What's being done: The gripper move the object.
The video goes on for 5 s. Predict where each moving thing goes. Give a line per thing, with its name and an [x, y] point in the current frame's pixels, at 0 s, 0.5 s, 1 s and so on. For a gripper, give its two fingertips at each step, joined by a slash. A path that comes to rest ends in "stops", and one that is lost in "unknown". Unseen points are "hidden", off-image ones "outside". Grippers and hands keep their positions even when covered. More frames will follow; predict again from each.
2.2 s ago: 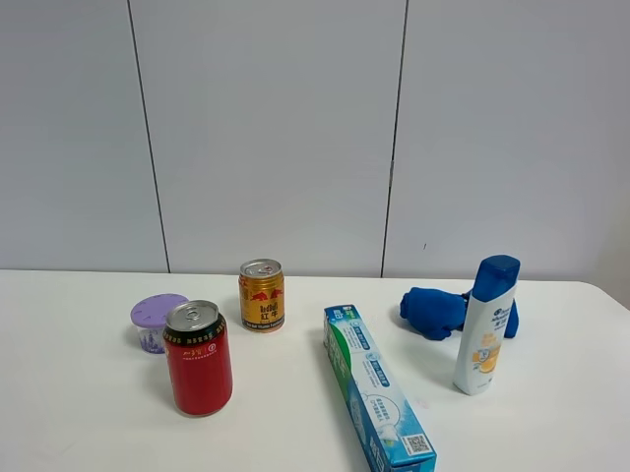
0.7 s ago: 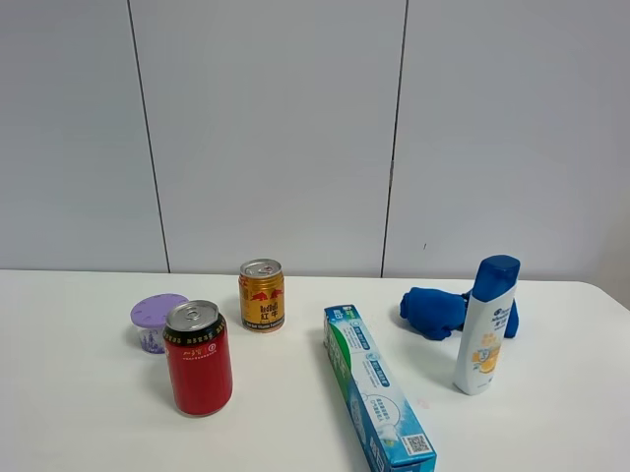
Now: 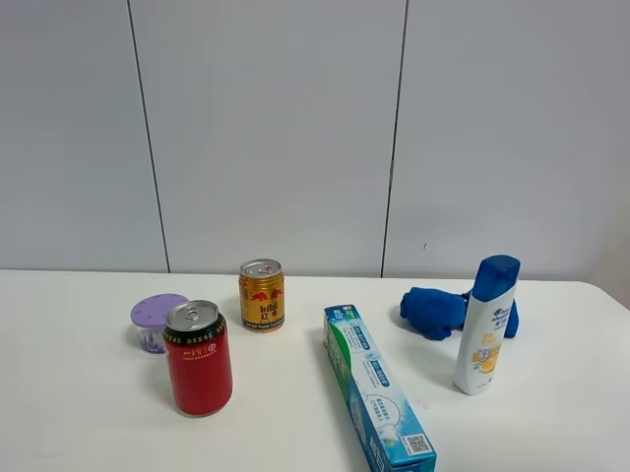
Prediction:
black robot gripper: outside outside [607, 284]/[626, 279] [535, 338]/[603, 320] [495, 328]/[562, 310] [482, 322]/[549, 307] [468, 338]/[540, 319] [458, 341]/[531, 320] [450, 334]/[522, 312] [443, 327]/[514, 304] [439, 335]/[510, 312]

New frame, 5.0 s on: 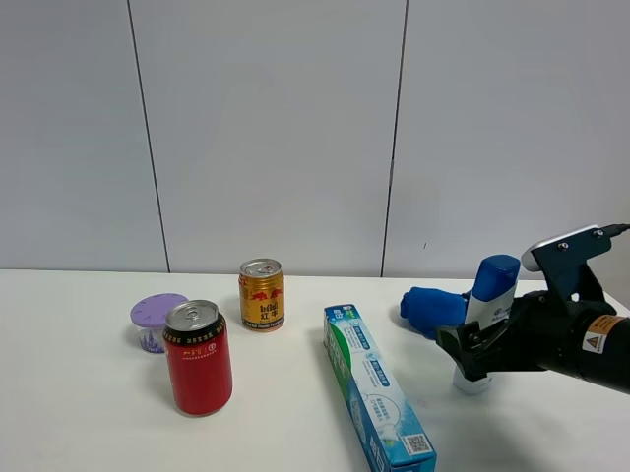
white shampoo bottle with blue cap: [486, 325] [489, 316] [492, 307] [503, 256] [464, 221] [423, 187] [360, 216] [342, 251] [340, 259] [342, 259] [345, 260]
black robot gripper: [438, 336]/[510, 313] [448, 326]/[506, 308] [457, 316]/[501, 302] [462, 263]/[510, 253] [427, 224]/[469, 215] [389, 186]/[427, 178] [329, 222]/[361, 213] [312, 259]/[342, 248] [310, 269]/[341, 257] [309, 268]/[345, 254] [310, 269]/[353, 249]

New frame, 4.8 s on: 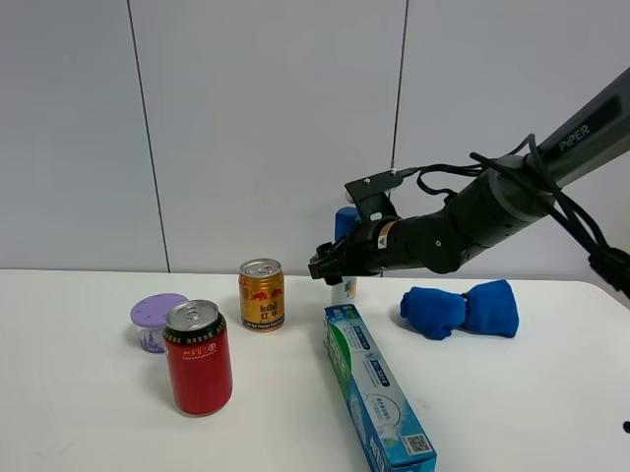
black robot gripper: [309, 268]/[352, 249] [310, 271]/[355, 249] [309, 265]/[355, 243] [301, 209]/[346, 193] [336, 173]/[394, 156] [385, 144]/[459, 126] [466, 143]/[547, 126] [554, 164]/[626, 149] outside outside outside

